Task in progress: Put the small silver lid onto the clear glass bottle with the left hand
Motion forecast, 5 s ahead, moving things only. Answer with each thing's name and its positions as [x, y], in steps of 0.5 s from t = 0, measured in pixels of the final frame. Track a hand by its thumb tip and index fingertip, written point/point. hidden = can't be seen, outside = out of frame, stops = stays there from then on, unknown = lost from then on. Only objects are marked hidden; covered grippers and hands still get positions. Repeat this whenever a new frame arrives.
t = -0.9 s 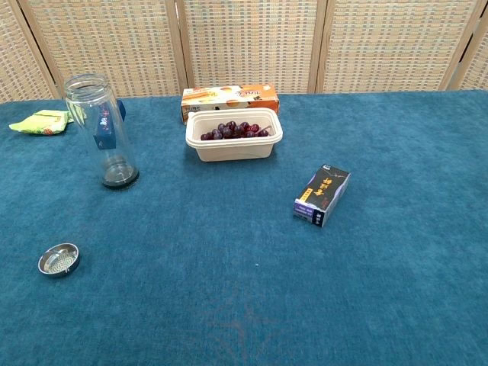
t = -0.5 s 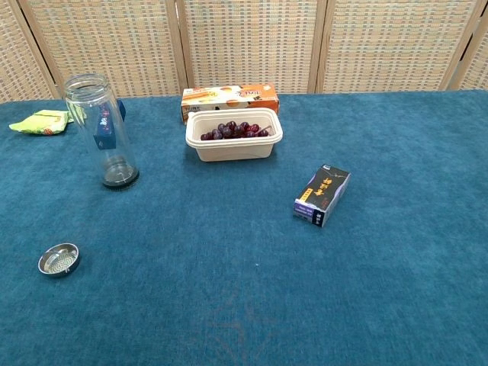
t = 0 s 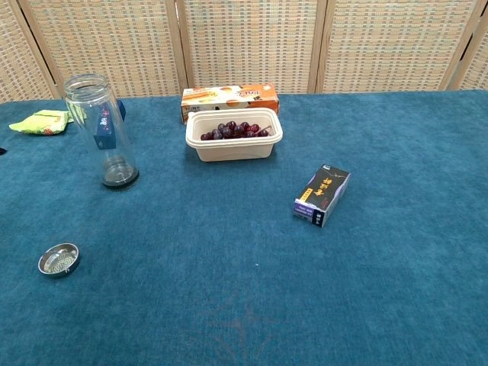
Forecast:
small silver strainer lid: [59, 260] [59, 260] [60, 260] [60, 259] [56, 249] [28, 143] [49, 68] [78, 68] [82, 79] [87, 91] [87, 91]
left robot hand: outside [37, 261]/[50, 237] [50, 255]/[59, 243] [55, 254]/[59, 248] [50, 242]/[53, 239] [19, 136]/[22, 131] [41, 56]/[45, 55] [72, 54]/[76, 55] [76, 64]/[81, 59] [69, 68]/[85, 31] [33, 64]/[53, 12]

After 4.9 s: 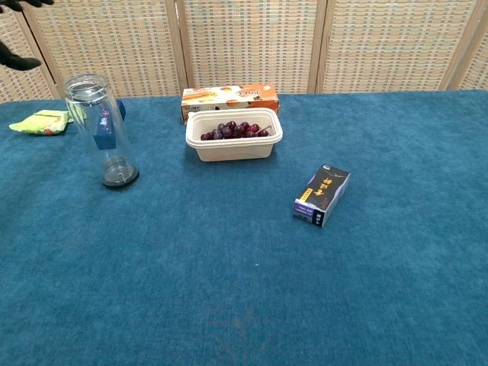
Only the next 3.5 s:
left robot hand: [39, 63]/[53, 2] [8, 65]/[55, 54] [32, 79]/[73, 77] [52, 85]/[88, 82] [53, 90]/[87, 88] [54, 91]/[86, 90] [33, 60]/[71, 61] outside

